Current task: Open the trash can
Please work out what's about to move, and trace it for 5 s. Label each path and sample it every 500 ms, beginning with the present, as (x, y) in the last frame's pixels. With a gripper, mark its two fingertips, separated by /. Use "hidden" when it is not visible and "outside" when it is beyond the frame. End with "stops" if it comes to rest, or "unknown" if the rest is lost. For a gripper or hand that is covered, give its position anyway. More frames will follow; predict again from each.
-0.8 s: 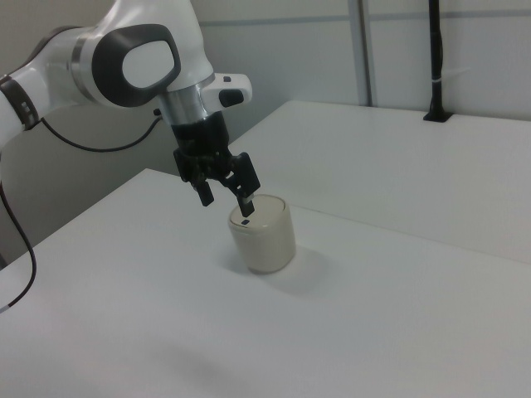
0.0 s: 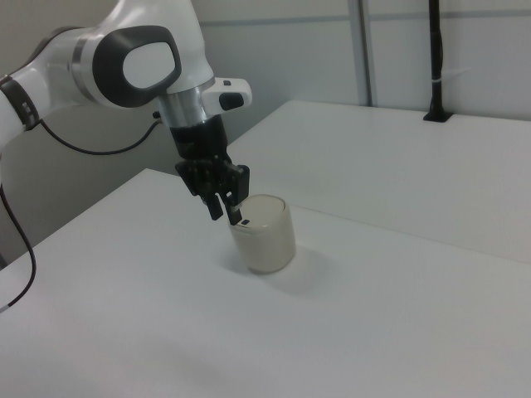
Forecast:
cream trash can lid: (258, 211) (258, 211) (258, 211) (258, 211) (258, 211) (258, 211) (258, 211) (261, 193) (263, 182) stops
gripper: (238, 222)/(219, 217) (228, 220)/(228, 220) (241, 212)/(240, 212) (251, 215)/(250, 215) (246, 212)/(246, 212) (248, 220)/(248, 220) (249, 221)/(249, 221) (246, 193)/(245, 193) (232, 184)/(231, 184) (224, 200)/(224, 200) (224, 210)/(220, 209)

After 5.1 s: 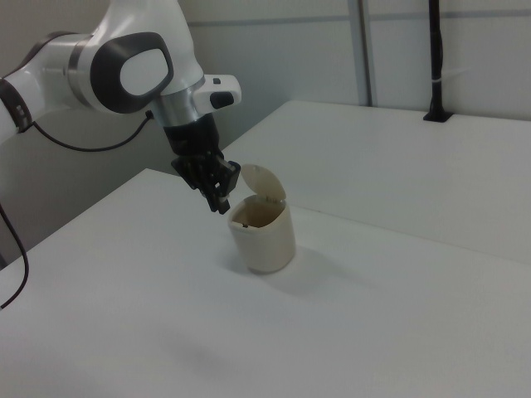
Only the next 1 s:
gripper: (226, 211)/(220, 210) (240, 213)/(213, 207) (244, 210)/(207, 203)

